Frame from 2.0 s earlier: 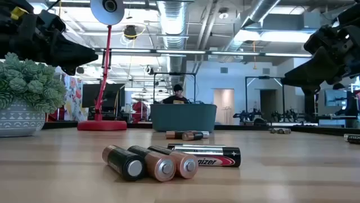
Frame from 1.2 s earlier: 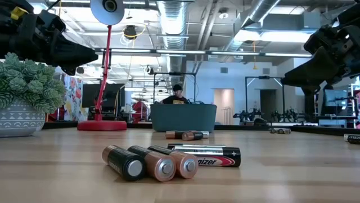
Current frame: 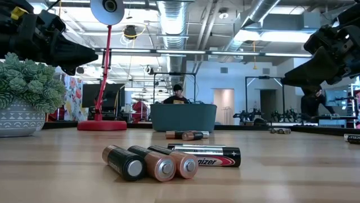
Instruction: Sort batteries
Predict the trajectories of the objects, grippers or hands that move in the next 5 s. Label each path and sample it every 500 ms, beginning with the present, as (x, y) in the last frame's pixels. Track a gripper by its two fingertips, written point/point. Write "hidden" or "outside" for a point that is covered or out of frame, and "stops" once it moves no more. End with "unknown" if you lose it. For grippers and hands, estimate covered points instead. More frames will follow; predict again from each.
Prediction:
dark blue plastic basket: (183, 118) (183, 118) (183, 118) (183, 118) (183, 118) (183, 118) (183, 118) (183, 118) (184, 118) (183, 116) (172, 114)
robot's left gripper: (97, 62)/(94, 58) (97, 63)/(95, 57) (102, 49)/(101, 45) (133, 50)/(135, 48) (164, 59)/(165, 57) (171, 81)/(172, 79) (172, 87)/(170, 87) (171, 105)/(169, 105) (171, 118)/(169, 120) (157, 115)/(157, 115) (130, 110)/(130, 110)

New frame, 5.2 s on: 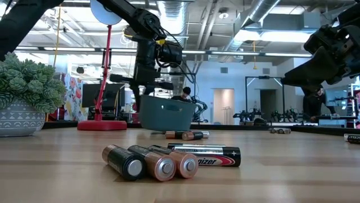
dark blue plastic basket: (166, 114) (174, 115) (170, 114) (173, 116) (174, 117) (174, 117) (175, 117) (176, 116) stops
robot's left gripper: (136, 110)/(136, 110) (141, 112)/(141, 112) (141, 113)/(140, 113) (146, 113)/(144, 113) (141, 113)/(140, 113) (145, 113)/(143, 113) (144, 113)/(143, 113) (146, 112)/(141, 112) (148, 100)/(143, 100) (138, 95)/(137, 94) (124, 75)/(125, 74)

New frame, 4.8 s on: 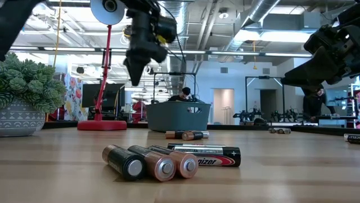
robot's left gripper: (131, 84)/(132, 83) (108, 61)/(109, 61) (85, 60)/(86, 59) (78, 71)/(81, 70) (69, 66)/(77, 63) (37, 48)/(51, 44) outside/(8, 14) outside outside outside outside
robot's right gripper: (286, 79)/(282, 85) (286, 79)/(282, 85) (285, 79)/(281, 84) (281, 79)/(279, 85) (276, 82)/(276, 88) (276, 83)/(275, 88) (276, 83)/(275, 88) (276, 83)/(275, 88) (275, 81)/(275, 88) (274, 77)/(274, 84) (274, 75)/(274, 83)

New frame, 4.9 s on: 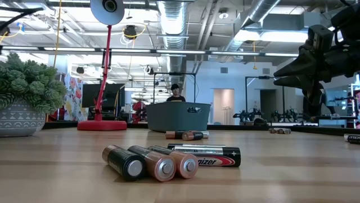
dark blue plastic basket: (178, 117) (178, 117) (178, 117) (178, 117) (180, 117) (183, 117) (190, 117) (204, 117) (214, 118) stops
green plastic basket: hidden hidden hidden (125, 26) (127, 49) (129, 89) (134, 111) (144, 108) (152, 109) (152, 115) (151, 116)
robot's left gripper: outside outside outside (93, 35)/(93, 35) (104, 81)/(104, 81) (115, 103)/(115, 103) (139, 110)/(139, 110) (151, 108)/(151, 108) (146, 110)/(146, 110) (148, 117)/(148, 117) (148, 118)/(148, 117)
robot's right gripper: (274, 76)/(274, 84) (272, 73)/(273, 81) (269, 59)/(269, 68) (264, 59)/(264, 66) (261, 67)/(262, 75) stops

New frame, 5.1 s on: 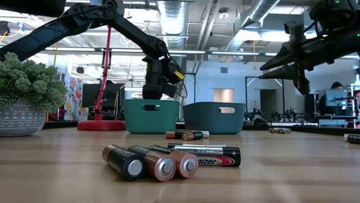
robot's left gripper: (147, 118)/(146, 117) (147, 105)/(147, 104) (152, 71)/(153, 69) (171, 51)/(173, 47) (157, 40)/(159, 34) (157, 54)/(158, 49) (149, 54)/(150, 50) (145, 52)/(147, 48) stops
robot's right gripper: (259, 69)/(262, 77) (258, 67)/(260, 74) (255, 48)/(256, 56) (264, 37)/(266, 44) (265, 43)/(266, 49) (261, 49)/(263, 54) (283, 84)/(288, 85) (278, 106)/(284, 107) (268, 121)/(275, 122) (270, 126)/(275, 126) (274, 128)/(279, 128)

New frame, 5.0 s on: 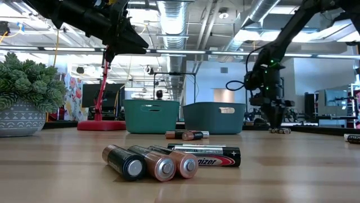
black battery: (278, 130) (278, 130) (278, 130) (278, 130) (278, 130) (278, 130) (278, 130) (278, 130) (279, 123) (272, 101) (220, 84)
robot's right gripper: (274, 128)/(279, 128) (275, 128)/(279, 128) (270, 121)/(275, 121) (276, 125)/(280, 125) (278, 126)/(282, 126) (279, 126)/(283, 126) (277, 132)/(280, 131) (277, 133)/(278, 133) (280, 125)/(280, 125) (266, 99)/(267, 99) (219, 86)/(219, 86)

